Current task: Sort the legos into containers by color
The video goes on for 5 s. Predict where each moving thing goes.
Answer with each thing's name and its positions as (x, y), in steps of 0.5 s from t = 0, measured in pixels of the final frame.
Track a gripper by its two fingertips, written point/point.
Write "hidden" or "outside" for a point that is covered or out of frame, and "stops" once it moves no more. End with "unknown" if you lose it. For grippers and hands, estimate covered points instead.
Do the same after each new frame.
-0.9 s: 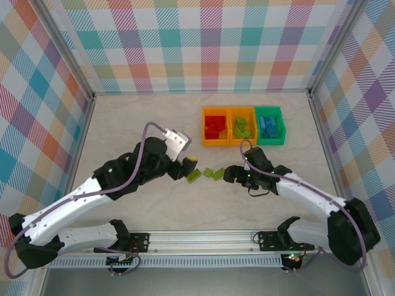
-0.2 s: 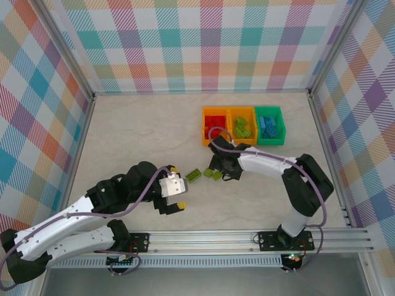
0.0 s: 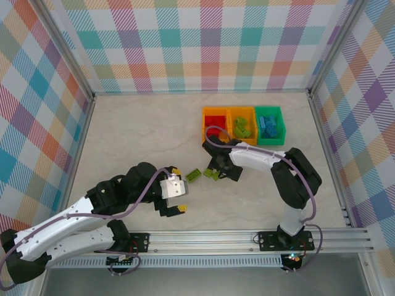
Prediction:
medium green lego brick: (218, 175) (224, 179) (234, 179) hidden hidden (242, 123) (242, 123) (242, 123) (242, 123) hidden hidden
robot's left gripper: (182, 177)/(186, 205) (182, 180)/(185, 207) (183, 182)/(184, 209) (179, 175)/(184, 201) (178, 172)/(184, 199) (180, 183)/(181, 210) (180, 185)/(179, 211) (180, 185)/(179, 211) (176, 170)/(184, 195) (163, 157)/(179, 177) (163, 156)/(179, 177)
robot's right gripper: (217, 167)/(233, 175) (224, 175)/(231, 179) (233, 174)/(238, 177) (241, 124)/(246, 125) (232, 117)/(244, 119) (213, 164)/(225, 160) (205, 178)/(216, 170) (206, 174)/(210, 171) (225, 154)/(230, 152) (238, 117)/(245, 117) (232, 120)/(243, 120)

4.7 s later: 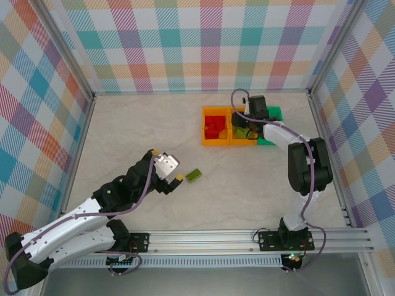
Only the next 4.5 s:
long green lego brick: (194, 176) hidden hidden hidden hidden hidden hidden hidden hidden (239, 128)
robot's left gripper: (160, 154)/(178, 173) (169, 163)/(180, 188) (171, 173)/(177, 198) (170, 174)/(175, 199) (171, 170)/(178, 195) (173, 163)/(184, 189) (173, 163)/(184, 188) (157, 147)/(178, 163) (116, 160)/(140, 158) (122, 153)/(143, 151)
robot's right gripper: (235, 118)/(245, 118) (214, 139)/(226, 135) (190, 180)/(206, 170) (186, 179)/(196, 172) (192, 171)/(201, 165) (234, 124)/(245, 125) (234, 117)/(252, 118) (257, 136)/(280, 138) (268, 151)/(290, 154) (261, 143)/(281, 144)

